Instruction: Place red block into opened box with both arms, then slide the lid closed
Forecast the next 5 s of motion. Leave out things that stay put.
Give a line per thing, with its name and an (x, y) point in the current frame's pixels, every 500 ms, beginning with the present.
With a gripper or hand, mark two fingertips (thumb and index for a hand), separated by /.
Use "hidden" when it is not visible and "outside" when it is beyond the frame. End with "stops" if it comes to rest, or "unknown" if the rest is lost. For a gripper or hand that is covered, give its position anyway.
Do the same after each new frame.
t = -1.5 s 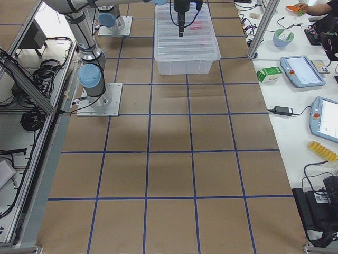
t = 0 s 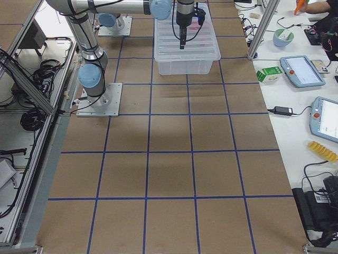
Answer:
clear plastic box lid: (186, 30) (186, 31) (186, 31) (187, 38) (187, 48) stops
orange toy carrot: (299, 5) (298, 6) (297, 6) (294, 6) (292, 6) (292, 6) (292, 7) (292, 8) stops
right gripper: (182, 49)/(182, 48) (183, 59)/(183, 58) (184, 70)/(184, 68) (185, 80)/(185, 78) (185, 89)/(185, 88) (186, 81)/(186, 79) (187, 68)/(187, 67) (187, 56)/(187, 55) (184, 45)/(184, 43) (183, 39)/(183, 37) (186, 38)/(186, 36)
human hand: (301, 6)/(298, 8) (300, 6)/(297, 8) (299, 6)/(297, 8) (297, 6)/(294, 8) (295, 4)/(292, 8) (294, 4)/(291, 7) stops

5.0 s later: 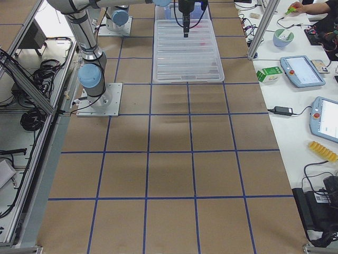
right gripper: (186, 38)/(186, 36) (185, 38)/(185, 36) (185, 38)/(185, 36) (185, 38)/(185, 36) (185, 38)/(185, 36) (185, 38)/(185, 36) (185, 38)/(185, 36) (185, 38)/(185, 37) (185, 39)/(185, 37) (186, 43)/(186, 42) (188, 55)/(188, 54)

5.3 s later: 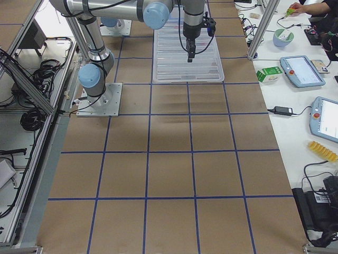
clear plastic box lid: (187, 49) (187, 49) (187, 49) (187, 46) (187, 39) (186, 32) (186, 31) stops
right gripper: (190, 62)/(190, 61) (188, 77)/(188, 75) (187, 91)/(187, 90) (186, 94)/(186, 92) (186, 85)/(186, 83) (186, 76)/(186, 74) (188, 71)/(188, 69) (189, 66)/(189, 64) (190, 60)/(190, 59) (188, 52)/(188, 51) (186, 44)/(186, 42)

